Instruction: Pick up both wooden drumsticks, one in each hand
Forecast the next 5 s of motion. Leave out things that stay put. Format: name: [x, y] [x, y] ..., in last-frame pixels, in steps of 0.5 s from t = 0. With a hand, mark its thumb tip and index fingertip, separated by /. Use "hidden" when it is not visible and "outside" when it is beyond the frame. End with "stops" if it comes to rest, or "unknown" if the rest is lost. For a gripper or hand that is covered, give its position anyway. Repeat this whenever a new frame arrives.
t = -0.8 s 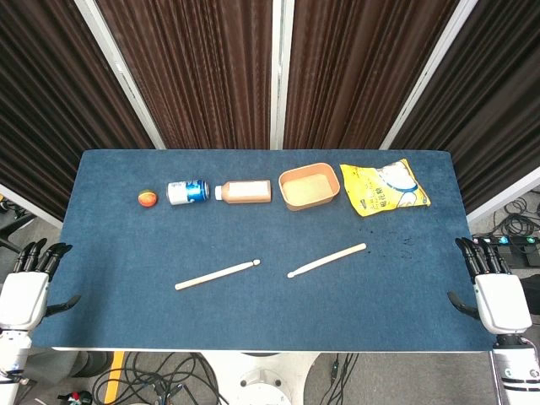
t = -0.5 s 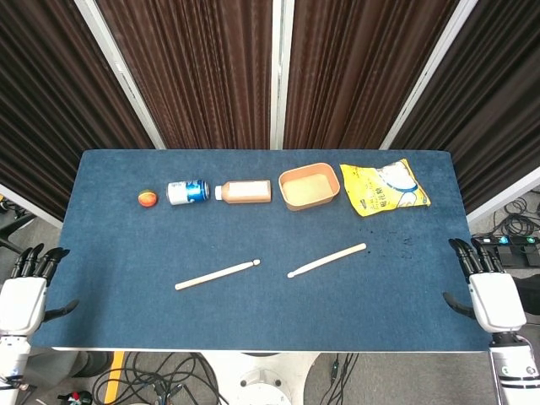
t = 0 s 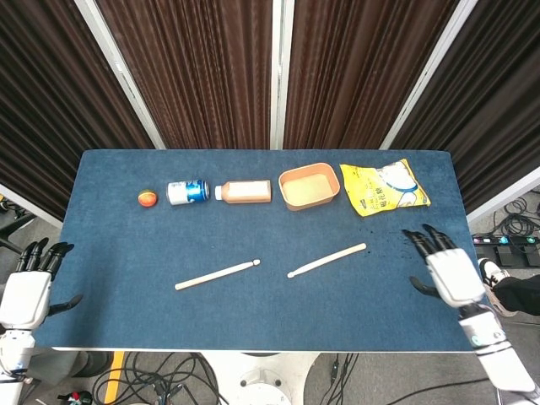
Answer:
wooden drumstick: [327, 260] [327, 260] [327, 260] [327, 260] [326, 260] [325, 259] [329, 254] [352, 237] [379, 226] [377, 233] [374, 235]
left robot hand: [82, 295]/[73, 246] [79, 297]/[71, 246] [80, 296]/[72, 246] [81, 295]/[73, 246] [82, 294]/[73, 244] [84, 289]/[77, 240] [98, 278]/[95, 233] [143, 265]/[145, 235] [189, 274]/[192, 253] [197, 284]/[199, 264] [197, 287]/[197, 268]
right robot hand: [411, 278]/[402, 230] [358, 259]/[344, 239] [352, 258]/[341, 240] [348, 257]/[337, 241] [345, 256]/[337, 243] [344, 256]/[336, 242] [349, 252]/[342, 239] [378, 240]/[374, 227] [405, 233]/[403, 219] [401, 238]/[400, 225] [398, 241]/[397, 228]

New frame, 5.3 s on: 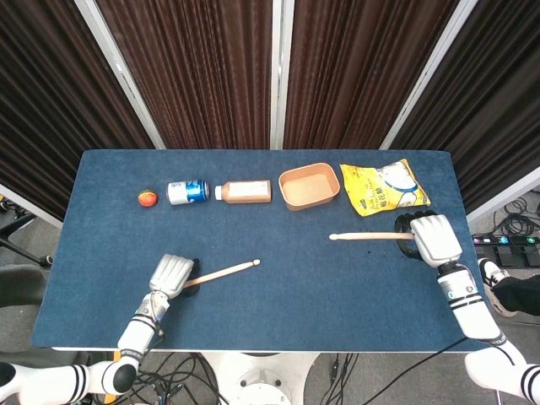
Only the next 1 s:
wooden drumstick: [218, 275] [217, 269] [219, 249]
wooden drumstick: [374, 236] [374, 239] [361, 251]
left robot hand: [197, 288]/[197, 271] [200, 284]/[198, 271] [200, 270]/[199, 259]
right robot hand: [397, 241]/[397, 229] [398, 244]/[397, 231] [383, 258]/[382, 245]

